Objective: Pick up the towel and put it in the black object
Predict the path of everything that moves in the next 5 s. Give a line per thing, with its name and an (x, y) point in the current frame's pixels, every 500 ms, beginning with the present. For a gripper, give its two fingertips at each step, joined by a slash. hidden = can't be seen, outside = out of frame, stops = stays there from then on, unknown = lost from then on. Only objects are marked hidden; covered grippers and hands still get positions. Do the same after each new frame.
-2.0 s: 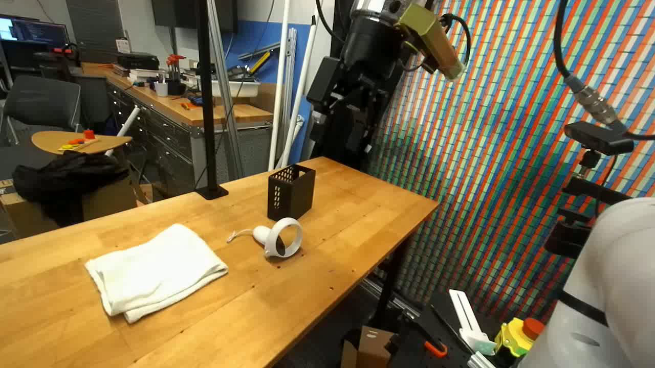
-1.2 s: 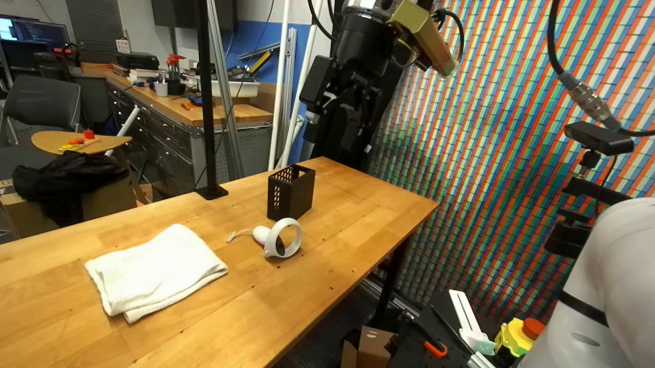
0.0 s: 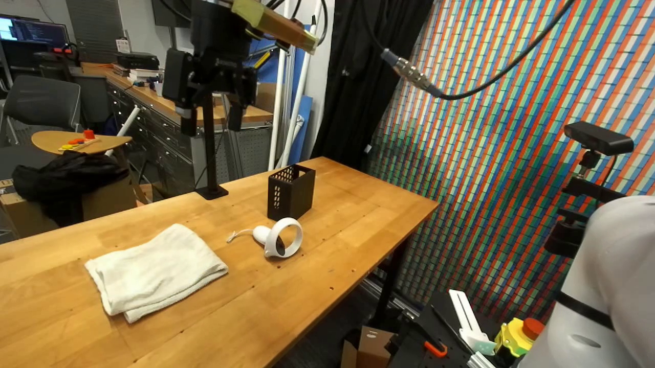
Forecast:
white towel: (157, 271) (157, 271) (157, 271) (157, 271) (157, 271) (157, 271) (157, 269) (164, 253) (179, 218) (198, 182) (272, 142)
gripper: (234, 129)/(193, 134) (190, 135)/(147, 146) (175, 160)/(135, 175) (169, 202)/(132, 221) (172, 231)/(137, 252) (177, 252)/(143, 273) (168, 257)/(146, 270) (157, 253)/(153, 255) (151, 224)/(147, 226) (197, 163)/(194, 165) (274, 124)/(271, 125)

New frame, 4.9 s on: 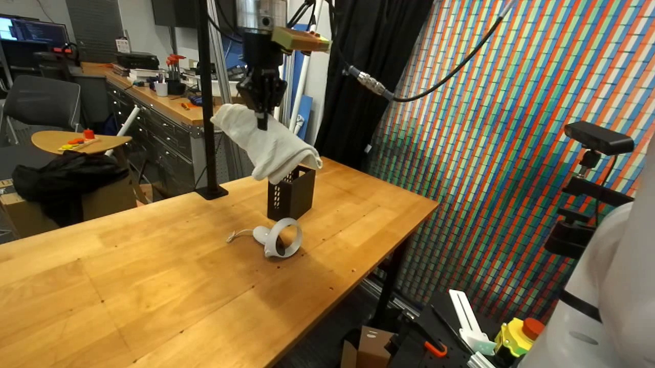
white towel: (267, 143) (300, 136) (311, 138) (305, 146) (303, 149) (289, 159) (287, 165) (288, 167) (290, 169) (295, 170) (297, 172)
gripper: (267, 127)/(264, 128) (303, 120)/(301, 120) (311, 124)/(310, 124) (305, 132)/(304, 133) (304, 136)/(303, 137) (289, 147)/(288, 147) (287, 160)/(286, 160) (290, 165)/(289, 166) (291, 168)/(290, 169) (297, 171)/(295, 172) (296, 177)/(294, 177)

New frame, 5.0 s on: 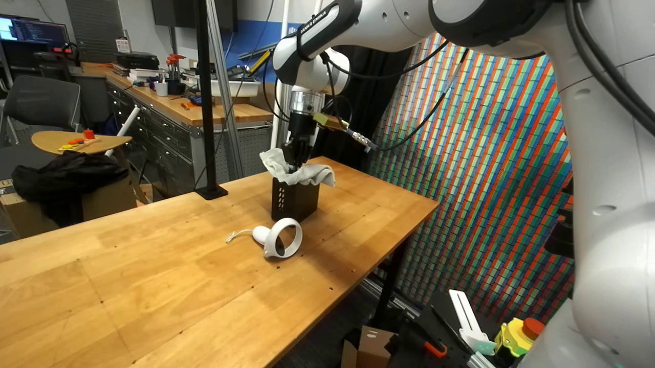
gripper: (296, 177)/(294, 177) (296, 184)/(294, 184) (294, 193)/(293, 193) (295, 193)/(292, 193) (298, 177)/(286, 179) (305, 154)/(288, 157) (311, 147)/(304, 150) (310, 156)/(310, 156) (311, 169)/(311, 169) (308, 178)/(308, 178) (302, 179)/(302, 179)

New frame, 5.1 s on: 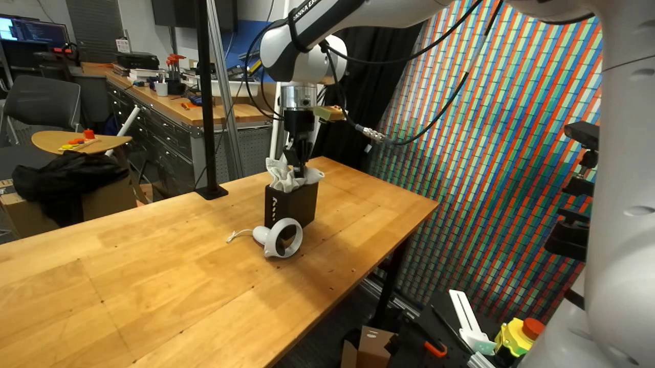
white towel: (292, 183) (288, 186) (288, 192) (288, 197) stops
gripper: (301, 178)/(300, 179) (293, 183)/(292, 183) (296, 198)/(295, 198) (294, 202)/(294, 203) (293, 193)/(292, 193) (289, 163)/(289, 163) (287, 150)/(286, 150) (285, 146)/(285, 146) (286, 156)/(285, 156) (284, 165)/(284, 165) (282, 174)/(282, 174)

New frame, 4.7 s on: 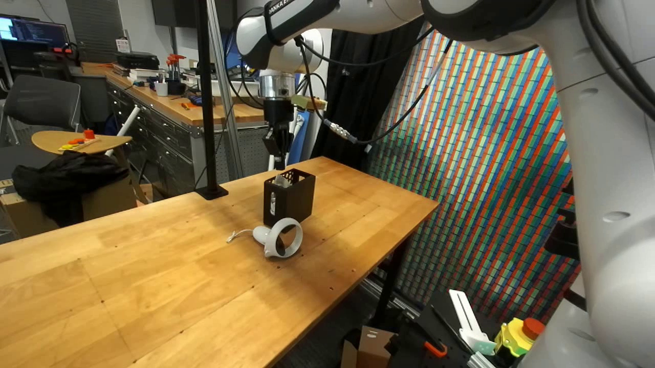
gripper: (282, 169)/(282, 169) (283, 177)/(283, 177) (282, 180)/(282, 180) (282, 187)/(282, 187) (281, 187)/(281, 187) (281, 186)/(281, 186) (282, 187)/(282, 187) (285, 187)/(285, 187) (285, 191)/(285, 192) (285, 201)/(285, 201) (285, 209)/(285, 209)

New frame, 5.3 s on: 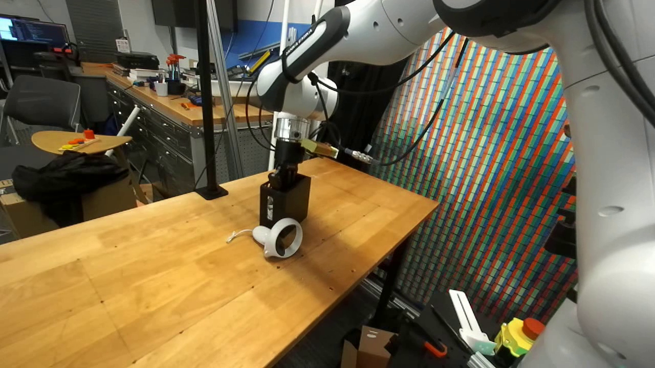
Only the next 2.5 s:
gripper: (284, 208)/(283, 208) (279, 185)/(279, 185) (285, 146)/(285, 146) (293, 131)/(290, 131) stops

